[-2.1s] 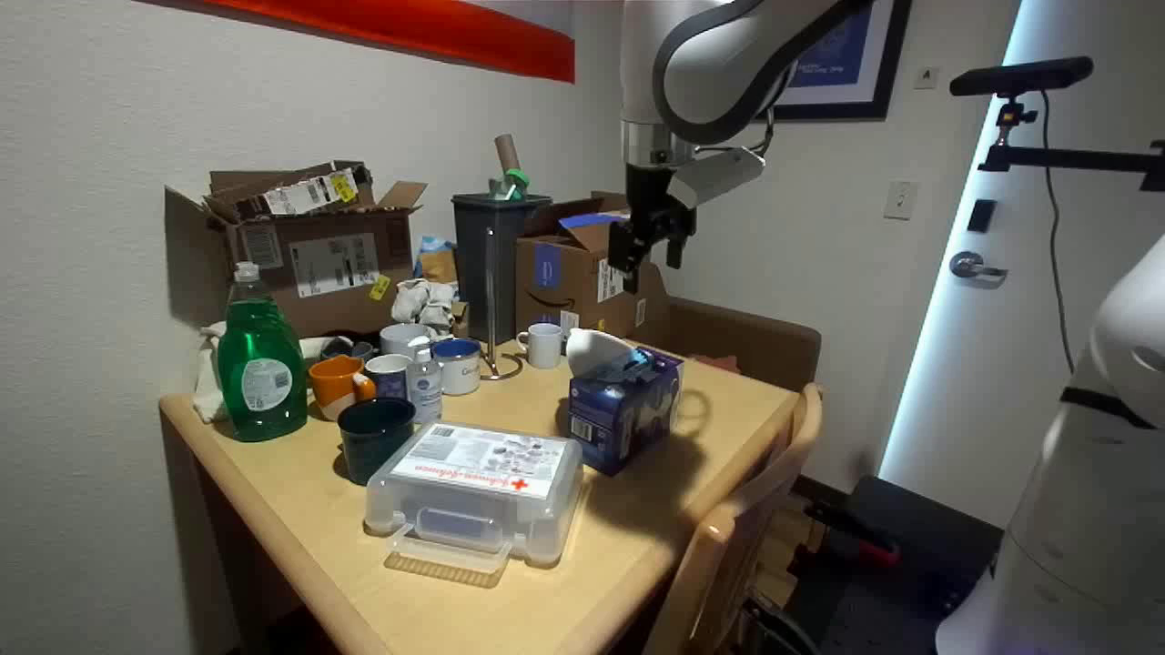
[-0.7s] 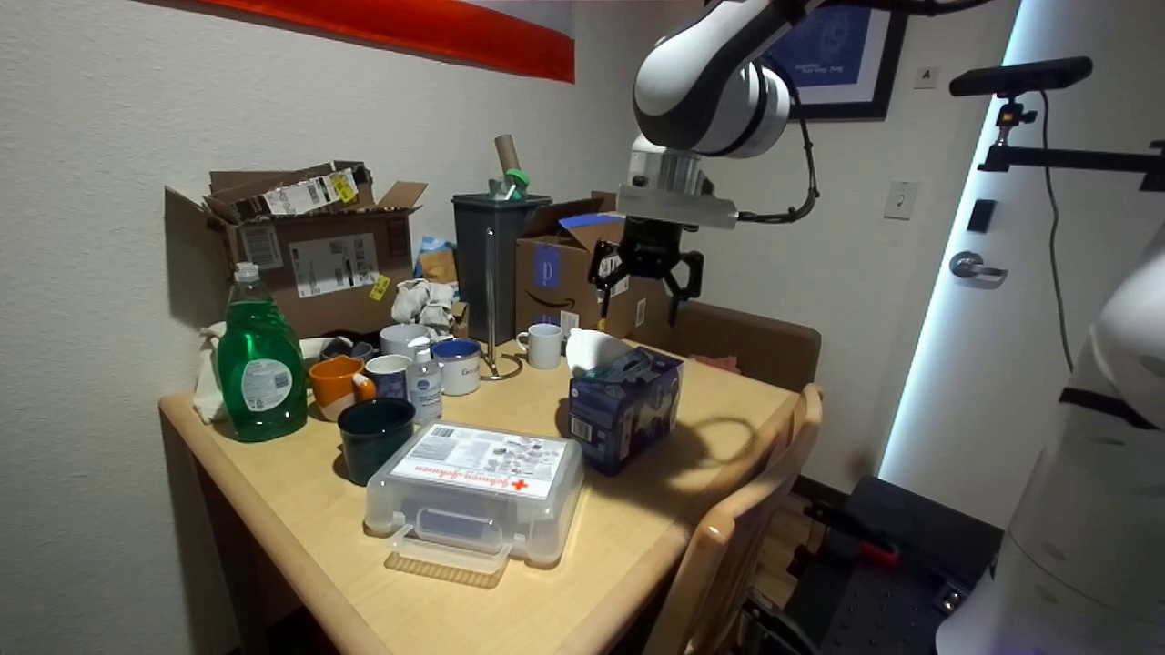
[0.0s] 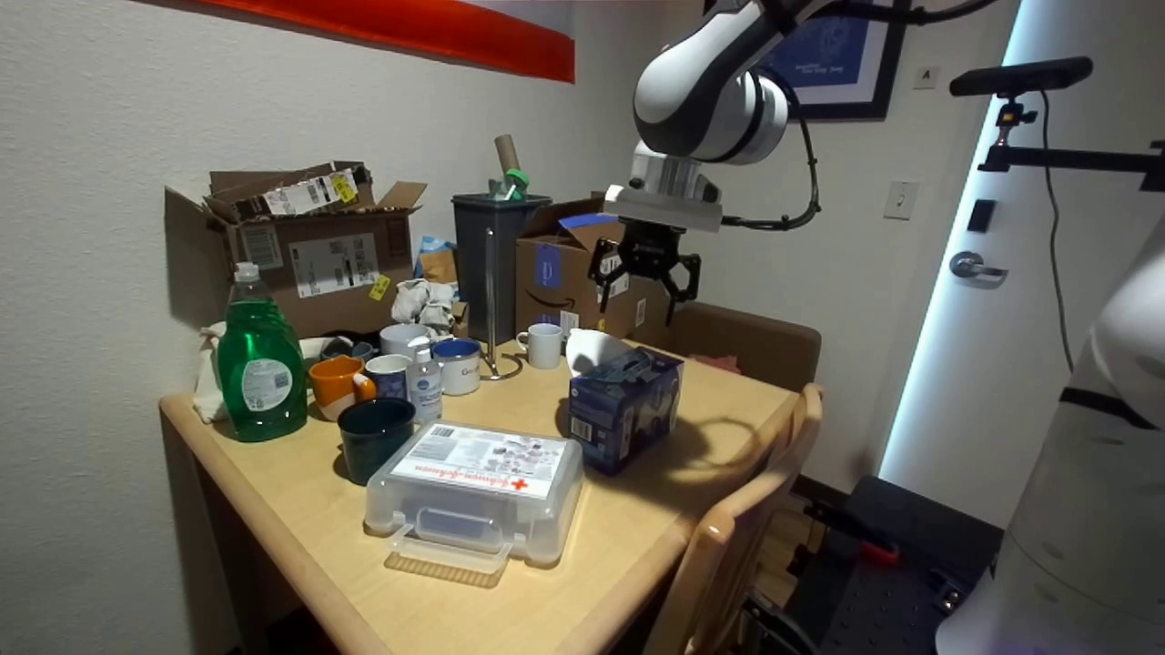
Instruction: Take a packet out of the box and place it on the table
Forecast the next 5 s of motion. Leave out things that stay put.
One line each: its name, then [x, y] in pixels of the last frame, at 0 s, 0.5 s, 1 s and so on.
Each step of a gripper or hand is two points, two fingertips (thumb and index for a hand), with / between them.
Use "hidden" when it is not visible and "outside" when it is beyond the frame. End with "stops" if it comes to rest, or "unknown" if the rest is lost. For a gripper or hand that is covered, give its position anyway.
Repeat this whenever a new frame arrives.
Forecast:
human hand: outside outside outside outside outside outside [979, 375]/[963, 380] [954, 368]/[944, 374] [939, 364]/[926, 370] stops
gripper: [663, 325]/[605, 312] [658, 329]/[621, 321] [641, 340]/[634, 338] [653, 358]/[631, 354] [639, 350]/[632, 348] [640, 355]/[629, 352] [634, 355]/[620, 351] [629, 356]/[617, 354] stops

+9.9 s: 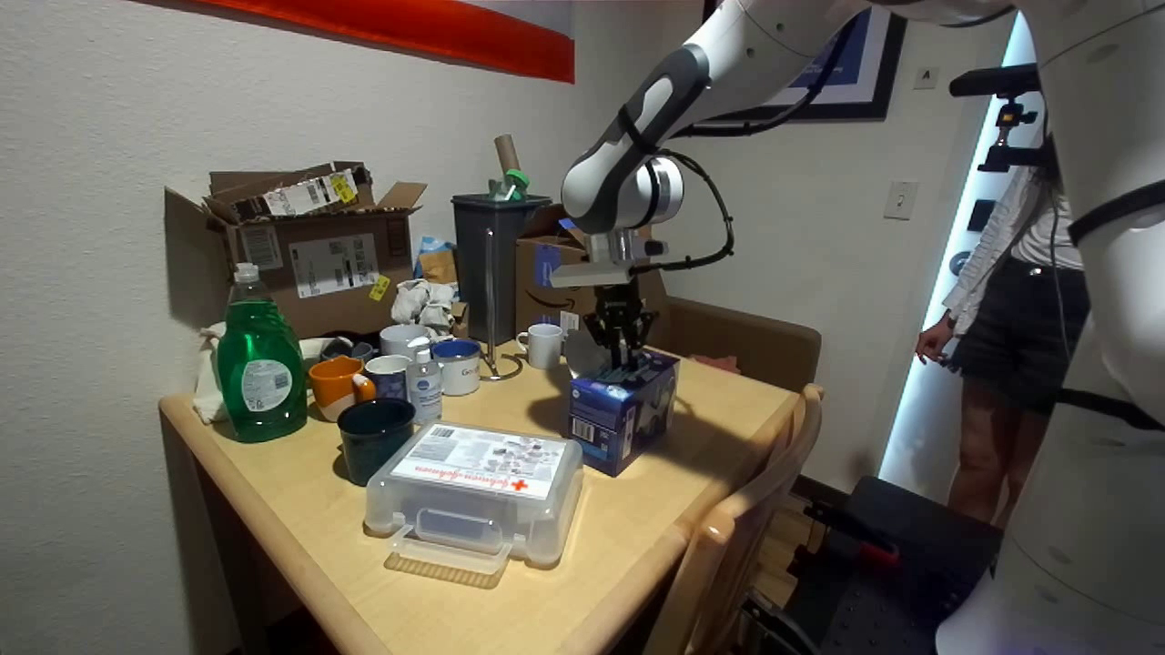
gripper: [633, 370]/[618, 369] [629, 371]/[624, 371] [640, 369]/[613, 367] [633, 370]/[621, 370] [634, 370]/[620, 369] [630, 368]/[623, 368] [629, 369]/[626, 369] [636, 369]/[622, 369] [628, 368]/[627, 368] [626, 366]/[625, 366] [621, 350]/[620, 350]

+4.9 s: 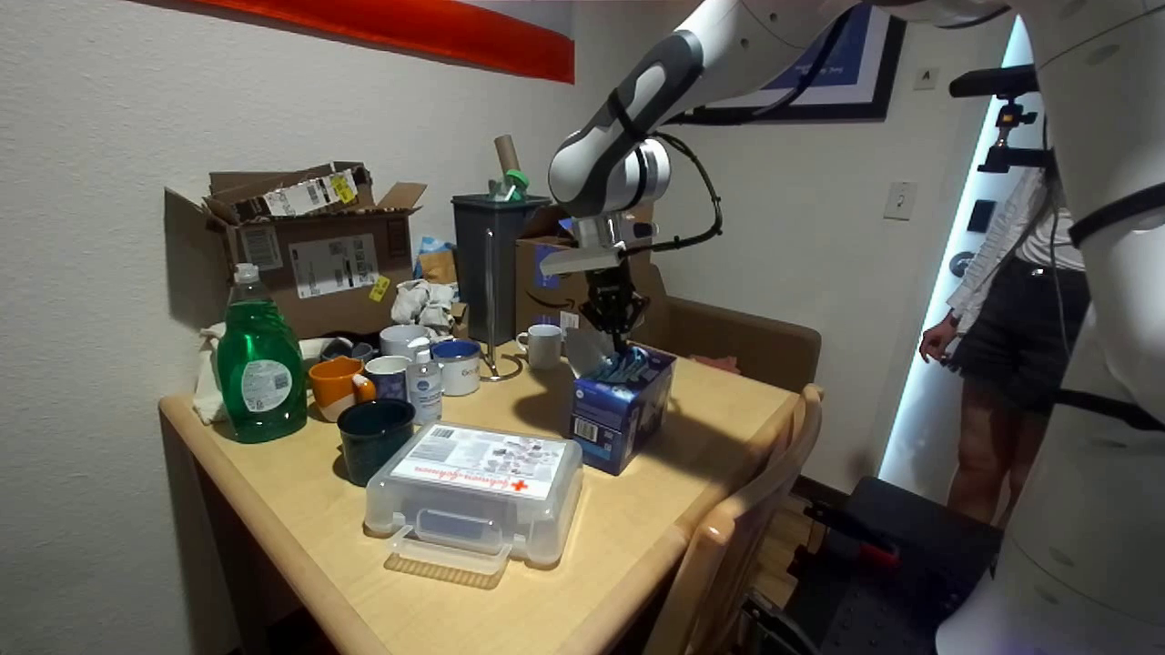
light blue packet: [623, 393] [621, 378] [629, 384] [626, 384] [619, 388] [613, 394] [609, 380] [609, 333] [639, 269] [661, 281] [664, 327]
human hand: [943, 358]/[927, 362] [941, 357]/[925, 362] [943, 357]/[928, 361] [943, 357]/[928, 360] [944, 355]/[928, 360] [943, 355]/[928, 359] [942, 355]/[926, 358] [940, 356]/[925, 360] [945, 363]/[930, 368] [955, 372]/[941, 381] [941, 366]/[932, 375]
gripper: [621, 355]/[621, 355] [623, 337]/[623, 337] [634, 347]/[634, 346] [628, 350]/[627, 350] [615, 348]/[614, 348] [609, 371]/[609, 370] [599, 352]/[598, 352] [614, 297]/[613, 297] [636, 229]/[635, 229] [658, 254]/[657, 254] [661, 301]/[661, 300]

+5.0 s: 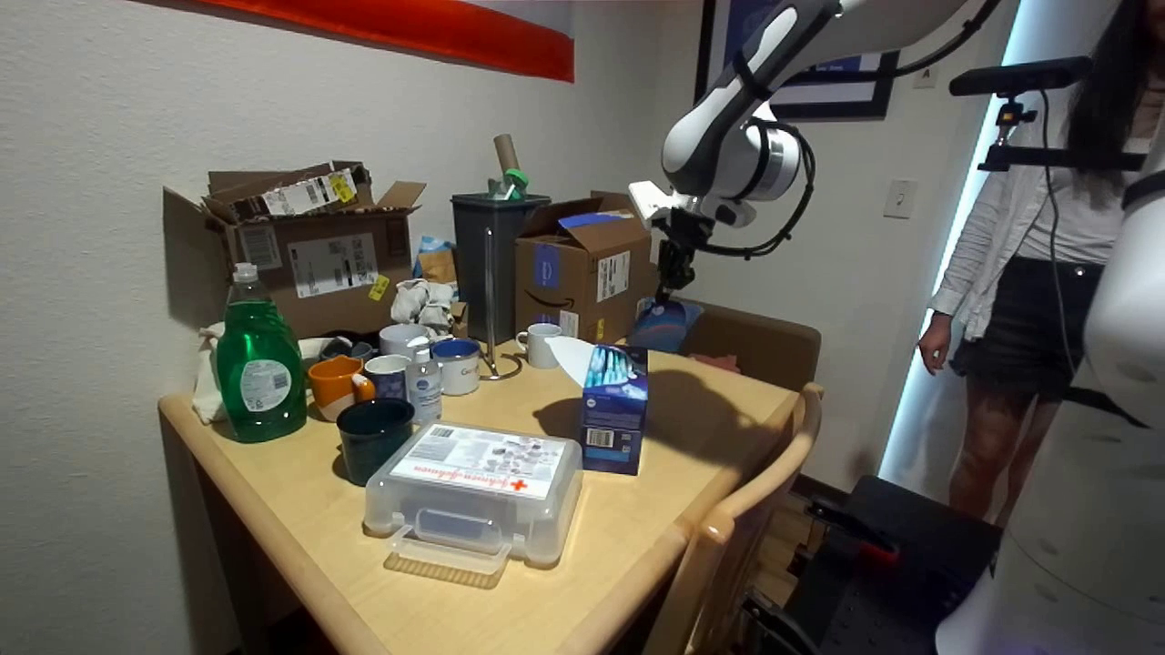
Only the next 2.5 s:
light blue packet: [664, 327] [681, 357] [681, 362] [678, 370] [673, 384] [669, 390]
gripper: [661, 301]/[661, 300] [679, 333]/[679, 333] [681, 339]/[681, 338] [684, 355]/[684, 355] [657, 386]/[655, 376] [652, 382]/[636, 354]

